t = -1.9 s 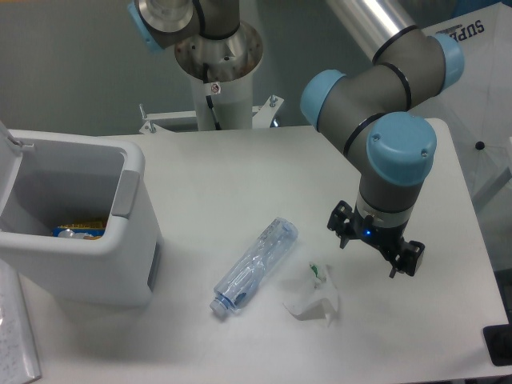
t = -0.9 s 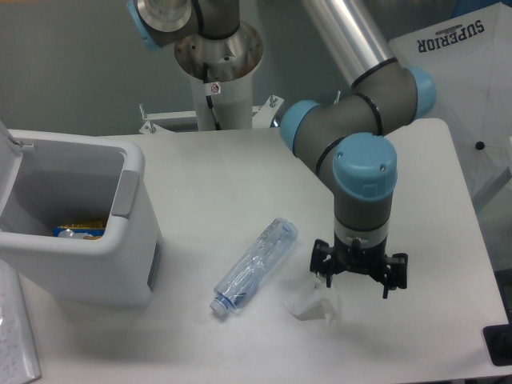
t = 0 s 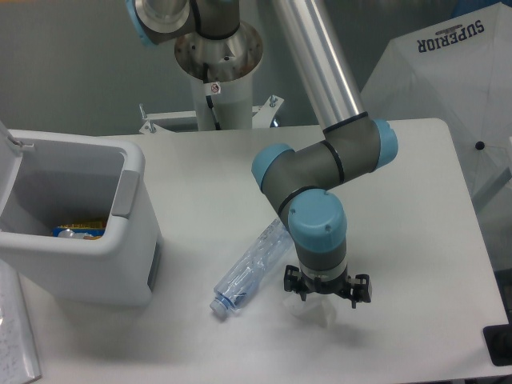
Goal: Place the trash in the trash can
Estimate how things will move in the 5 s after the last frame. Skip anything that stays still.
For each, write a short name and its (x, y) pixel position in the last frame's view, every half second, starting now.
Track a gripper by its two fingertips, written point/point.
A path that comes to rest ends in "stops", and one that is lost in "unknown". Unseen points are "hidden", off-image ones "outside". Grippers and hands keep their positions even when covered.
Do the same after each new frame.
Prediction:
crumpled white wrapper: (316, 297) (316, 298) (318, 301) (324, 315) (294, 309) (216, 279) (115, 231) (61, 218) (81, 226) (94, 231) (94, 231)
gripper: (355, 301)/(308, 295) (338, 302)/(312, 296) (326, 301)/(326, 301) (336, 309)/(336, 309) (316, 306)/(316, 306) (233, 274)/(233, 274) (119, 212)/(119, 212) (64, 211)/(61, 210) (93, 211)/(32, 186) (157, 218)/(88, 199) (238, 307)/(169, 291)

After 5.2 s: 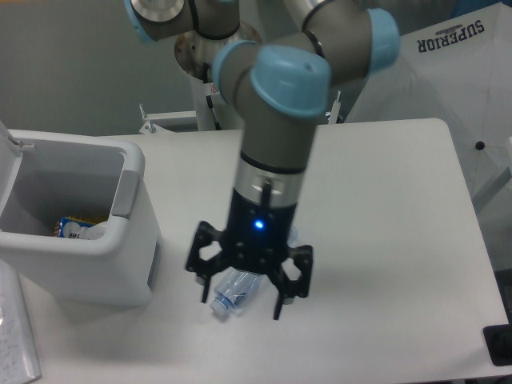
clear plastic bottle: (255, 266) (255, 266) (255, 266) (255, 266) (255, 267) (256, 267) (256, 268) (258, 271) (260, 285) (248, 304) (196, 265)
gripper: (280, 316)/(215, 302) (308, 309)/(253, 295) (284, 311)/(237, 293) (261, 320)/(218, 300) (250, 324)/(209, 303) (246, 321)/(213, 302) (232, 313)/(226, 310) (233, 316)/(230, 314) (244, 321)/(241, 319) (247, 341)/(243, 339) (184, 287)/(179, 284)

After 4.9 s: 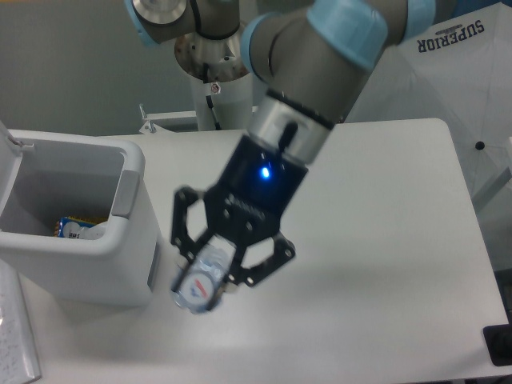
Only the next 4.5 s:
clear plastic bottle: (206, 274) (120, 211) (66, 191) (37, 181) (38, 184) (46, 190) (86, 232) stops
gripper: (195, 295)/(190, 292) (99, 207)/(94, 203) (48, 183)/(43, 179) outside outside (3, 187)/outside (28, 192)/outside (109, 187)/(58, 132) (270, 231)/(204, 203) (365, 229)/(311, 213)

